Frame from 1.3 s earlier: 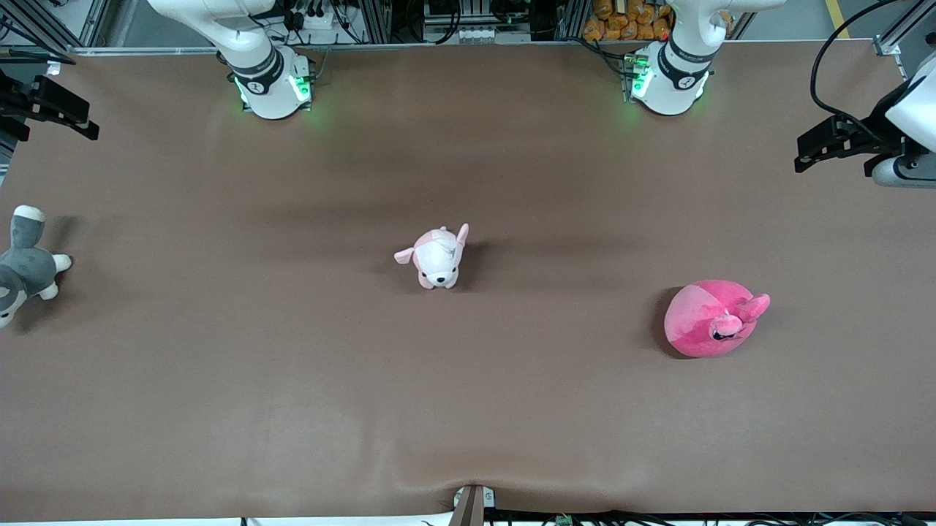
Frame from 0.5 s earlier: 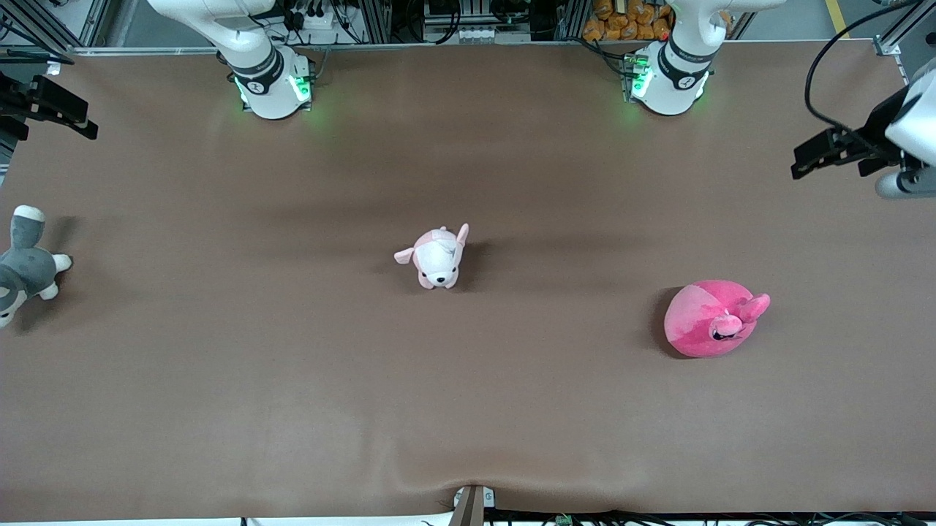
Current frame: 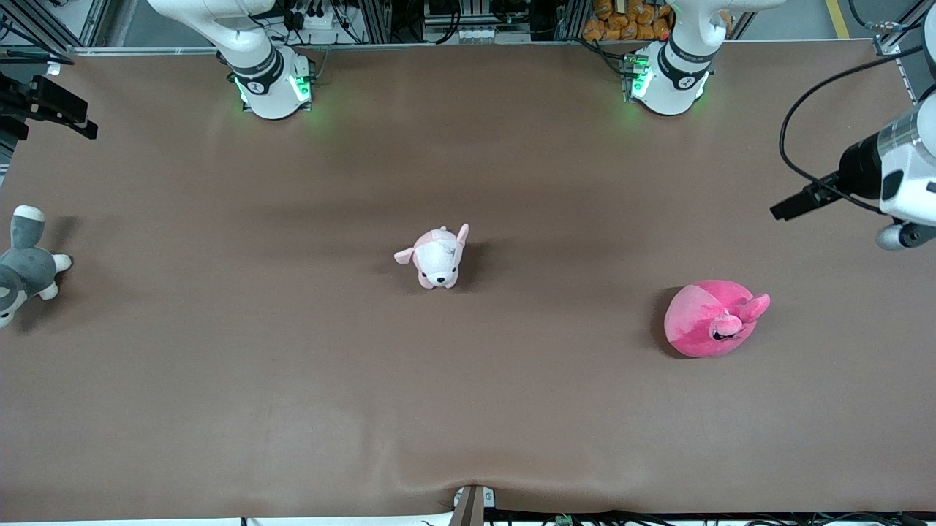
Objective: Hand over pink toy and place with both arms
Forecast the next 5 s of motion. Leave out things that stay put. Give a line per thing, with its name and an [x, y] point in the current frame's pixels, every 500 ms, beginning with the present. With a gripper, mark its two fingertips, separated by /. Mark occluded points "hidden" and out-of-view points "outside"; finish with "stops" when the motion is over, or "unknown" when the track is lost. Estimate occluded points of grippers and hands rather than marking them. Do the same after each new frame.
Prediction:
bright pink round plush toy: [712, 319] [712, 319] [712, 319] [712, 319] [712, 319] [711, 319] [697, 313] [655, 294] [597, 253] [540, 229] [473, 224]
robot's left gripper: [780, 214]/[828, 189] [776, 263]/[799, 219] [770, 305]/[762, 256] [769, 321]/[742, 279] [777, 323]/[746, 285] [774, 316]/[752, 291] [745, 310]/[741, 304] [703, 303]/[699, 297] [628, 229]/[625, 222] [555, 195]/[552, 188] [480, 195]/[478, 188]
robot's right gripper: [29, 134]/[94, 133] [29, 134]/[93, 133] [26, 134]/[91, 134] [28, 137]/[92, 137] [29, 138]/[92, 137] [31, 140]/[94, 139] [31, 140]/[94, 140] [45, 155]/[106, 155] [132, 184]/[185, 185] [248, 164]/[285, 188] [351, 164]/[372, 205]

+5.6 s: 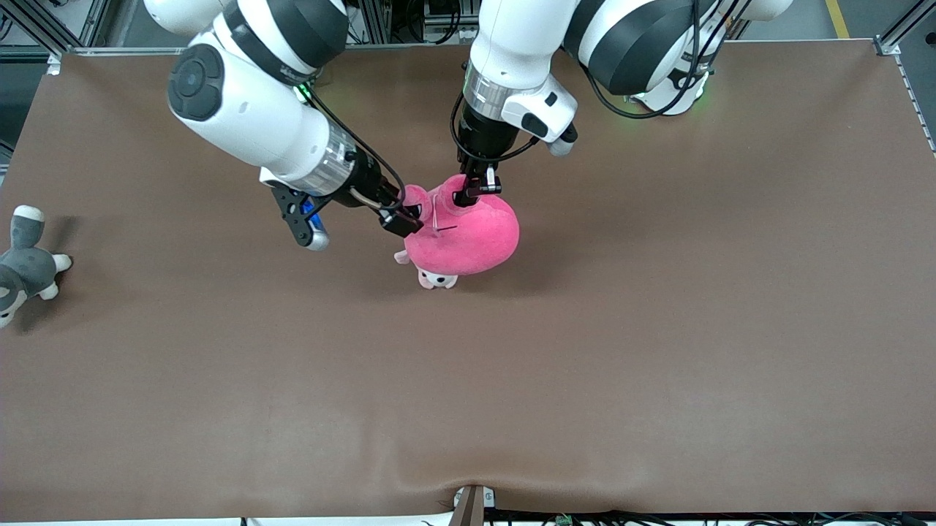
bright pink round plush toy: [461, 228] [468, 224] [452, 228] [388, 241] [258, 251] [216, 258] [207, 263] stops
robot's left gripper: [467, 198]/[465, 191] [469, 201]/[467, 194] [473, 205]/[470, 197] [487, 224]/[473, 187] [531, 253]/[513, 205] [587, 271]/[568, 220] [627, 275]/[610, 223] [665, 271]/[656, 221] [692, 264]/[705, 219] [708, 237]/[742, 203] [726, 215]/[775, 195]
robot's right gripper: [397, 196]/[419, 228] [424, 202]/[429, 207] [416, 210]/[419, 215] [365, 226]/[367, 230] [206, 242]/[208, 246] [166, 254]/[168, 257] [166, 261]/[168, 264] [129, 257]/[151, 274] [82, 238]/[126, 256] [49, 158]/[106, 162] [23, 148]/[85, 146]

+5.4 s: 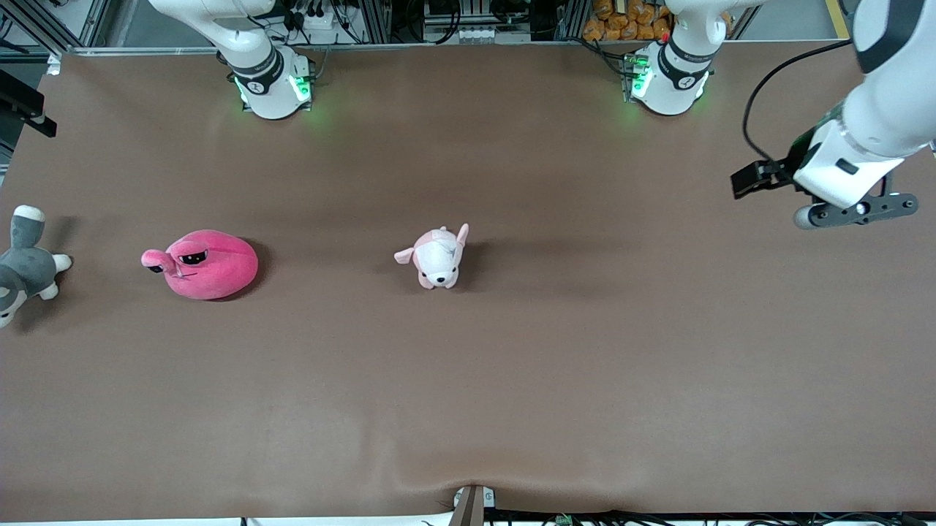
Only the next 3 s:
robot's left gripper: [739, 198]/[796, 189] [772, 179]/[833, 182] [776, 178]/[837, 180] [785, 174]/[848, 176] [788, 174]/[850, 175] [798, 173]/[862, 175] [803, 182]/[869, 185]
robot's right gripper: outside/[53, 132] outside/[60, 129] [4, 127]/[68, 122] stops

